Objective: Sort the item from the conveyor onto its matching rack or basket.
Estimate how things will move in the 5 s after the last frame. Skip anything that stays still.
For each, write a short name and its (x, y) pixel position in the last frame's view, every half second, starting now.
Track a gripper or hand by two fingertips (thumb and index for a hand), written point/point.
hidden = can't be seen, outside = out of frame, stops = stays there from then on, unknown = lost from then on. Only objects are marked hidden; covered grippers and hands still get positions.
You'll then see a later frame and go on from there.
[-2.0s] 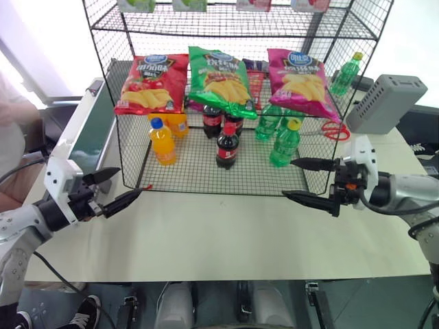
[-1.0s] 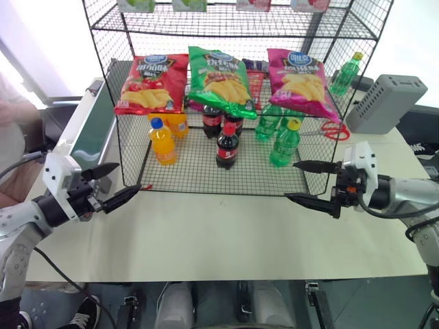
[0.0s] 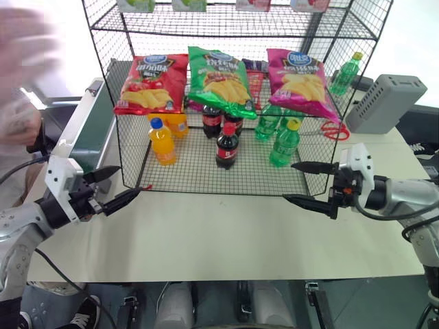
pink chip bag: (300, 84) (300, 84) (300, 95) (125, 66) (23, 39) (64, 57) (105, 74) (120, 85) (102, 101) (91, 123) (80, 150)
left gripper: (121, 167)/(142, 188) (122, 165)/(144, 186) (128, 159)/(147, 181) (129, 160)/(150, 181) (130, 163)/(150, 184) (125, 166)/(145, 187) (120, 170)/(140, 189) (114, 172)/(134, 191) (89, 167)/(114, 193) (51, 188)/(73, 219) (25, 193)/(49, 220)
right gripper: (290, 166)/(282, 195) (290, 169)/(282, 199) (291, 170)/(282, 199) (289, 170)/(280, 199) (288, 169)/(278, 199) (285, 168)/(276, 199) (282, 167)/(274, 198) (279, 167)/(271, 197) (259, 165)/(252, 196) (228, 175)/(222, 206) (224, 184)/(222, 218)
hand on the left: (55, 67)/(54, 43) (285, 73)/(294, 55) (277, 75)/(292, 71) (109, 78)/(118, 63) (42, 87)/(41, 57) (76, 85)/(79, 61) (109, 82)/(118, 66) (123, 80)/(136, 67) (21, 118)/(31, 108) (27, 122)/(38, 117) (24, 121)/(35, 117)
hand on the right: (27, 121)/(38, 118) outside outside outside (30, 120)/(41, 119) (32, 123)/(43, 124) (33, 127)/(45, 129) (33, 130)/(45, 133) (33, 118)/(42, 115) (29, 173)/(37, 177) (29, 167)/(38, 169)

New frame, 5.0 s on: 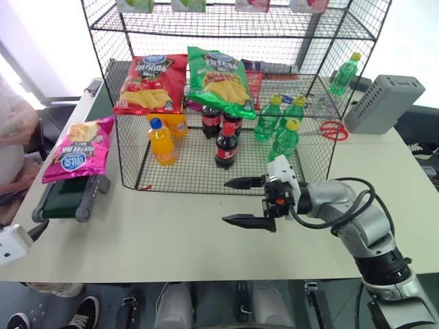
pink chip bag: (80, 150) (66, 182) (63, 188) (68, 186) (106, 195) (154, 175) (177, 167) (182, 161) (235, 137) (296, 97) (308, 96)
left gripper: (25, 193)/(49, 220) (43, 186)/(64, 217) (55, 202)/(58, 205) (59, 194)/(61, 198) (92, 198)/(95, 202) (133, 182)/(136, 186) (149, 168)/(151, 171) (152, 166)/(156, 170) (154, 159)/(154, 166) (165, 153)/(165, 164) (171, 146)/(174, 163)
right gripper: (224, 184)/(222, 218) (224, 181)/(222, 214) (226, 179)/(222, 212) (233, 179)/(232, 210) (237, 181)/(241, 210) (225, 179)/(230, 213) (230, 191)/(230, 213) (229, 188)/(229, 197) (276, 163)/(273, 170) (335, 121)/(328, 132) (348, 106)/(345, 112)
hand on the right: (29, 167)/(38, 169) (27, 168)/(38, 171) (26, 169)/(36, 172) outside (17, 174)/(25, 180) (25, 169)/(33, 173) (25, 170)/(35, 172) (26, 169)/(36, 171) (28, 167)/(38, 170) stops

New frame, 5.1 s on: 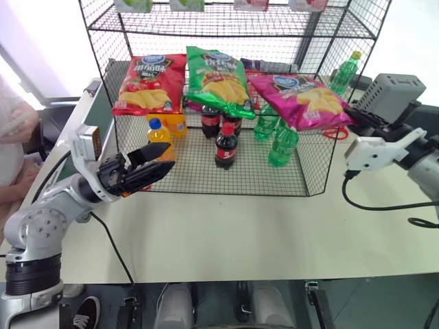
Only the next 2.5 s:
pink chip bag: (303, 101) (302, 83) (300, 75) (299, 81) (303, 81) (303, 81)
left gripper: (171, 144)/(176, 162) (173, 147)/(179, 167) (174, 150)/(183, 171) (175, 156)/(183, 175) (168, 156)/(179, 175) (160, 152)/(174, 170)
right gripper: (345, 107)/(343, 110) (340, 93)/(337, 96) (341, 76)/(327, 93) (341, 78)/(315, 115) (321, 109)/(302, 146) (307, 131)/(292, 167)

